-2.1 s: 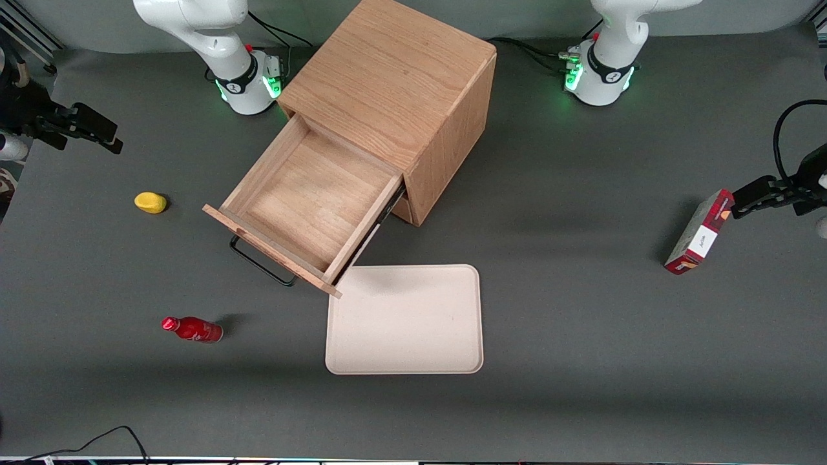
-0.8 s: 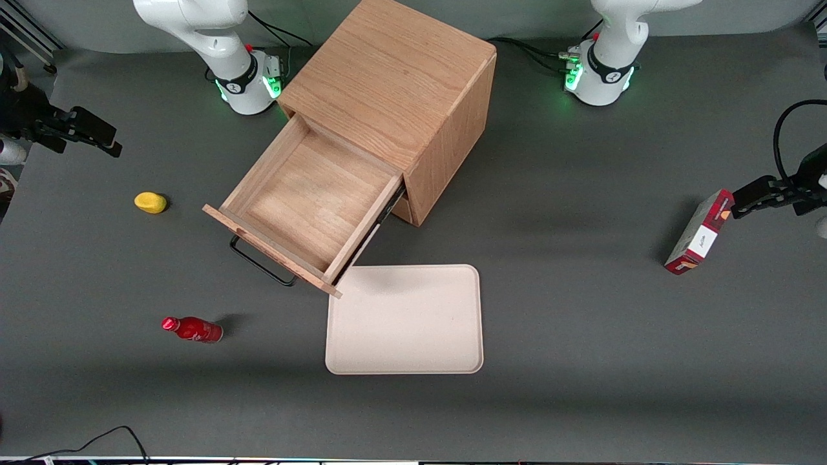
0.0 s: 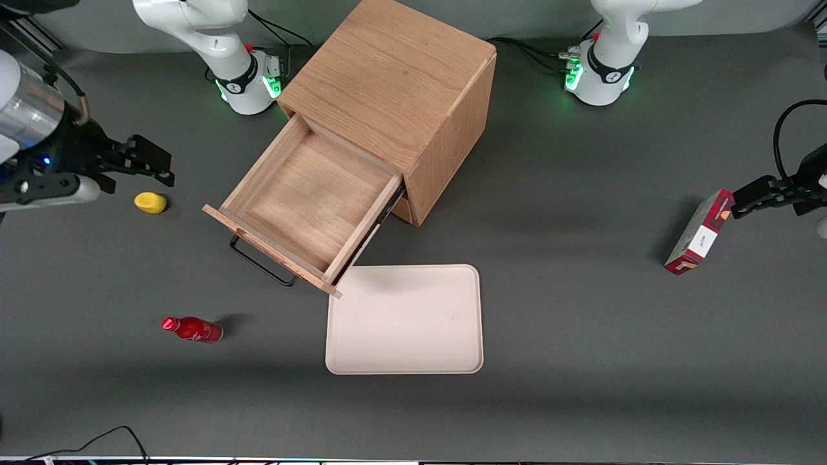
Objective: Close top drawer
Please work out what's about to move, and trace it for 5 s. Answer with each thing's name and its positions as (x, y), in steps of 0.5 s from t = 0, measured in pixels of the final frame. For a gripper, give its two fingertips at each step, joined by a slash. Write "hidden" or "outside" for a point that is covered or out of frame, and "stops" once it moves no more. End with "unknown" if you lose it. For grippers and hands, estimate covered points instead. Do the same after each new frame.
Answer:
gripper: (118, 189)/(172, 182) (117, 195)/(171, 187) (137, 201)/(187, 173) (157, 227)/(189, 183) (158, 236)/(188, 191) (187, 258)/(211, 217) (206, 278)/(228, 240) (220, 288)/(243, 252) (232, 290)/(255, 257) (240, 288)/(263, 257) (243, 284)/(267, 254)

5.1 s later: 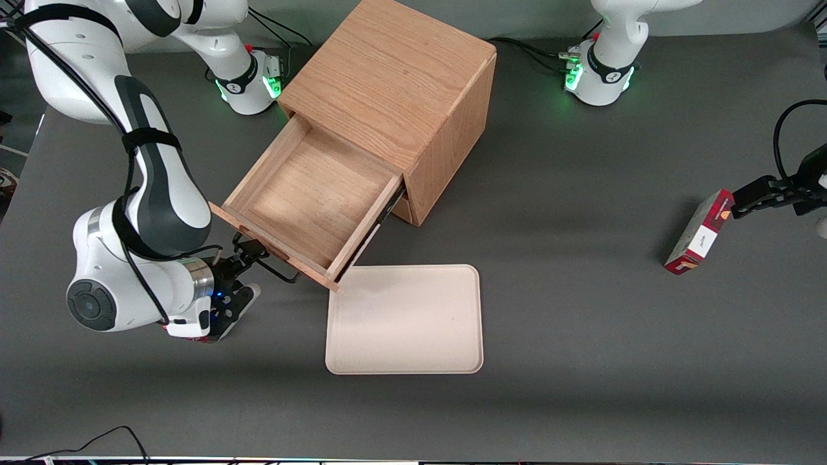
wooden top drawer with black handle: (314, 198) (326, 182) (341, 165) (353, 148) (365, 134) (370, 127) (373, 123) (375, 120) (375, 120) (375, 120) (379, 114)
gripper: (243, 283)/(267, 254) (255, 262)/(280, 234) (270, 241)/(294, 214) (282, 222)/(307, 197) (296, 200)/(322, 175) (301, 188)/(327, 163) (315, 176)/(341, 152) (314, 175)/(340, 151) (309, 185)/(336, 161) (309, 192)/(336, 169) (314, 185)/(340, 163)

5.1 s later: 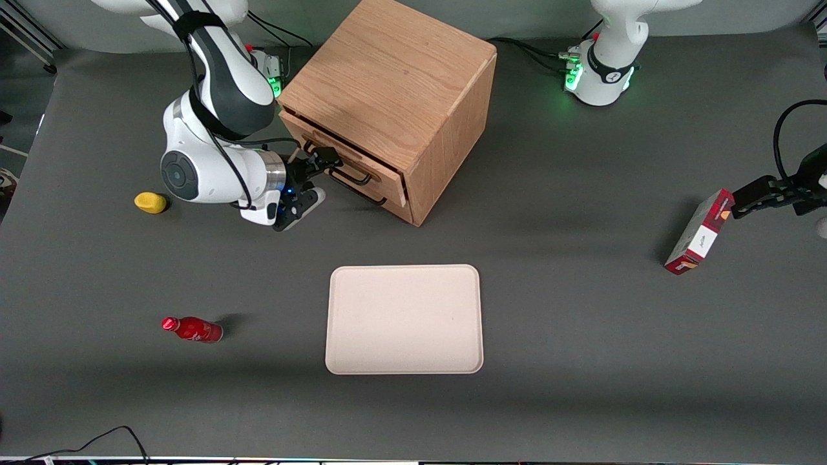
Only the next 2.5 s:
gripper: (315, 184)/(341, 161) (318, 178)/(344, 156) (314, 181)/(341, 157) (280, 164)/(313, 136) (158, 92)/(210, 79) (66, 115)/(114, 119)

